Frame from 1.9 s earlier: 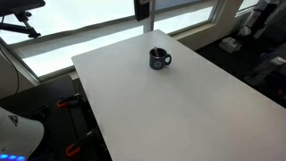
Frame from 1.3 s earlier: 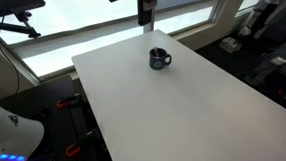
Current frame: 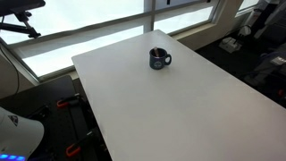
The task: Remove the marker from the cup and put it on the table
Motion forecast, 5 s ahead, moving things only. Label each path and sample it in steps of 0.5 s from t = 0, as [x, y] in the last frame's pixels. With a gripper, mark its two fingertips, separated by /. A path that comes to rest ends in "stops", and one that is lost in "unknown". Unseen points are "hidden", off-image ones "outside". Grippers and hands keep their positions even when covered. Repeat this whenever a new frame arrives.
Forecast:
gripper: [207, 0]/[171, 3] outside/[169, 2] [203, 12]/[173, 15] [200, 20]/[179, 26] [193, 13]/[175, 20] [188, 20]/[172, 25] [180, 29]/[166, 33] [175, 33]/[163, 37] [175, 35]/[164, 38] [173, 42]/[161, 44] [167, 42]/[155, 44]

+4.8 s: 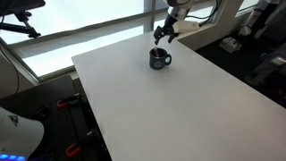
brown marker: [157, 55] [157, 55] [157, 55] [157, 55] [156, 56] [155, 56] [157, 54] [161, 49] [168, 46] [176, 51] [173, 59]
gripper: [169, 42]/[157, 44] [165, 42]/[153, 43] [162, 46]/[154, 46] [161, 47]/[153, 47] [158, 47]/[152, 48] [156, 48]/[153, 48] [157, 47]/[154, 47] [161, 40]/[158, 40] [172, 36]/[169, 35] [184, 41]/[180, 40] [181, 53]/[178, 51]

